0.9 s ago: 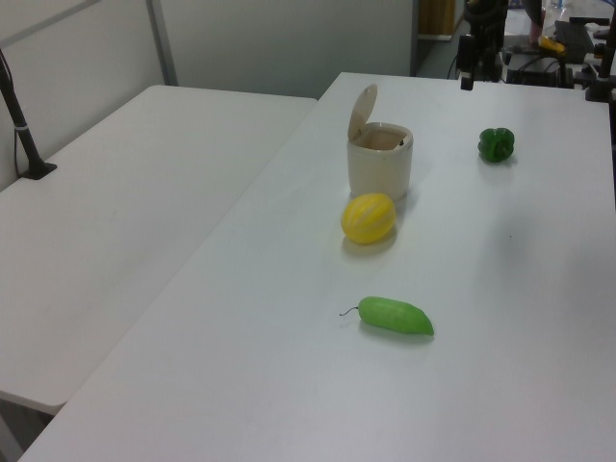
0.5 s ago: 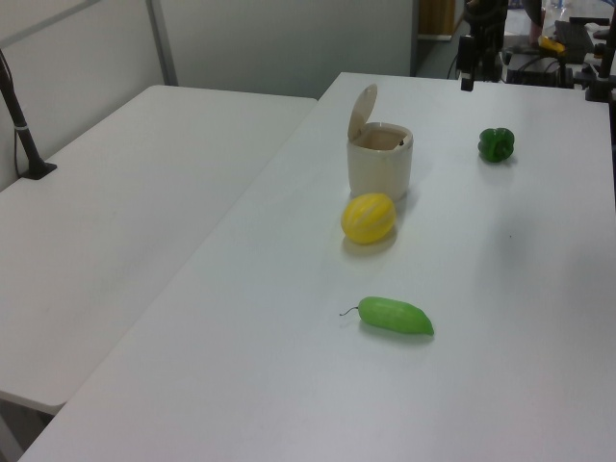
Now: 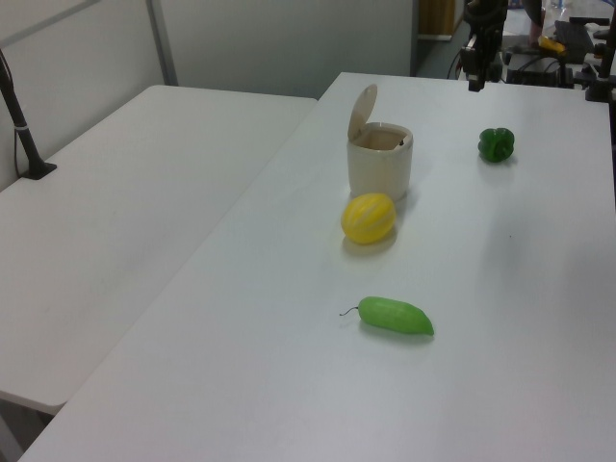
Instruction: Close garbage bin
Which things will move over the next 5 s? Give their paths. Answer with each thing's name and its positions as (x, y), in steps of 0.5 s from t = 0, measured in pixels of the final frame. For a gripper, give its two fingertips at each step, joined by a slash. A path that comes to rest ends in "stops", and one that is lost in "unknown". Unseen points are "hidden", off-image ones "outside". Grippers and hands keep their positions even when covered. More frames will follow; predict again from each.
gripper: (477, 89)/(474, 91) (438, 70)/(438, 70) (368, 54)/(368, 54) (348, 78)/(348, 78) (360, 90)/(360, 90) (376, 105)/(375, 105) (393, 133)/(393, 133) (397, 142)/(397, 142) (396, 141)/(396, 141) (397, 112)/(397, 112) (438, 84)/(436, 85)

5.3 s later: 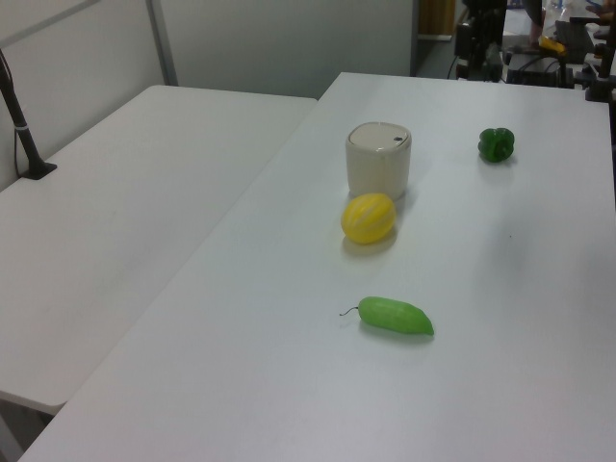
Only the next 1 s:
gripper: (474, 70)/(462, 78) (503, 61)/(485, 74) (506, 62)/(489, 75)

